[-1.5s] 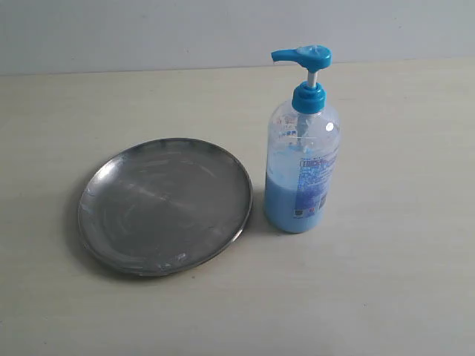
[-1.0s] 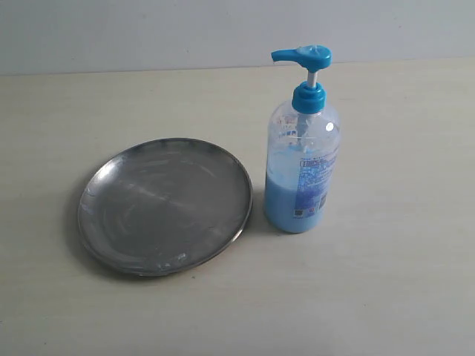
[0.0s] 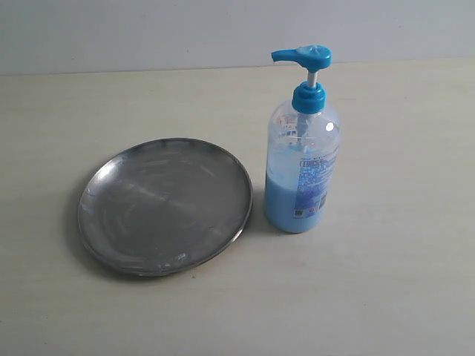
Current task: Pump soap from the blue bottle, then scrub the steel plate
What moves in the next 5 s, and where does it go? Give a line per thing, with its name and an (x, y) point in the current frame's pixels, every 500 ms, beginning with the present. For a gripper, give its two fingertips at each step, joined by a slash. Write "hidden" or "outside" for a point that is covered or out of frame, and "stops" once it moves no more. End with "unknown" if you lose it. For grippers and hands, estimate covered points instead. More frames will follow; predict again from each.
robot's right gripper: outside outside outside outside outside outside outside outside (470, 42)/outside (461, 44)/outside (471, 22)/outside

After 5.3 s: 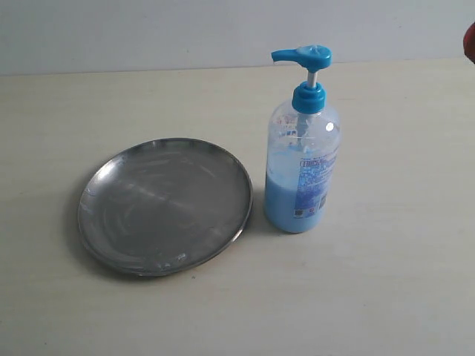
robot's right gripper: (466, 35)/outside (465, 21)/outside (395, 33)/outside (321, 56)/(414, 29) (308, 86)/(406, 64) (280, 153)/(374, 125) (271, 181)/(362, 157) (280, 179)/(369, 163) (274, 173)/(359, 155) (275, 171)/(361, 154) (277, 168)/(363, 152)

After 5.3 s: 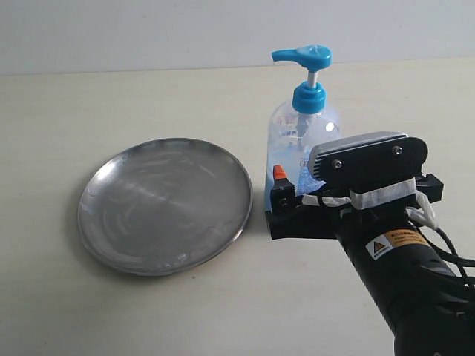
robot's right gripper: (277, 170)/(363, 150) (277, 174)/(362, 160) (284, 173)/(370, 161) (263, 176)/(347, 152) (269, 182)/(352, 158) (278, 175)/(361, 155) (272, 172)/(353, 153) (264, 167)/(344, 154) (264, 152)/(341, 139) (254, 148)/(328, 136) (256, 156)/(329, 144)

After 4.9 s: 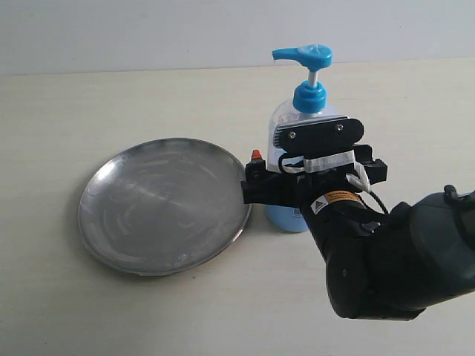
blue soap pump bottle: (303, 154) (303, 154) (303, 154) (303, 154) (303, 154) (303, 153) (302, 152) (302, 152) (291, 150) (283, 148) (278, 146)
robot's right gripper: (256, 156)/(329, 144) (256, 156)/(329, 144) (260, 155)/(333, 145) (260, 155)/(333, 146) (257, 155)/(331, 145) (256, 155)/(329, 145) (258, 155)/(328, 145) (262, 154)/(325, 146) (257, 157)/(318, 141) (240, 154)/(297, 128) (246, 156)/(302, 128)

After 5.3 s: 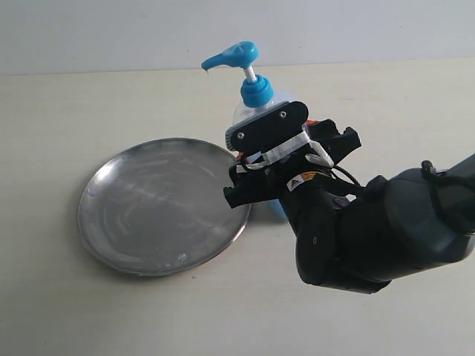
blue soap pump bottle: (275, 145) (271, 146) (270, 148) (269, 148) (267, 145) (266, 143) (265, 143) stops
robot's left gripper: outside outside outside outside (16, 31)/(17, 31) (76, 11)/(77, 11) outside outside (197, 5)/(198, 5) (200, 21)/(201, 22) (211, 11)/(212, 12)
robot's right gripper: (246, 156)/(302, 128) (242, 157)/(298, 130) (239, 163)/(294, 132) (239, 163)/(294, 131) (237, 158)/(292, 129) (237, 158)/(293, 129) (236, 158)/(290, 128) (234, 160)/(288, 129) stops

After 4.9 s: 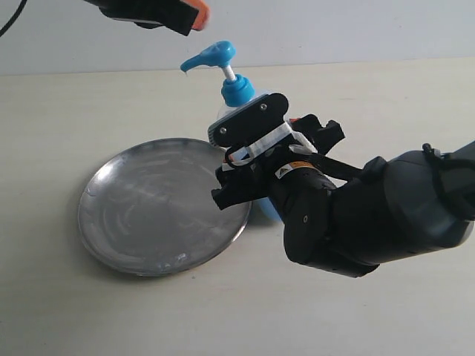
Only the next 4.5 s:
robot's left gripper: (207, 10)/(208, 10) (218, 26)/(219, 26) (223, 28)/(224, 28) (222, 30)/(223, 30) (221, 35)/(221, 36) (219, 33)/(220, 34) (221, 33)/(221, 33) (220, 38)/(221, 38) (223, 40)/(224, 40) (230, 39)/(230, 40)

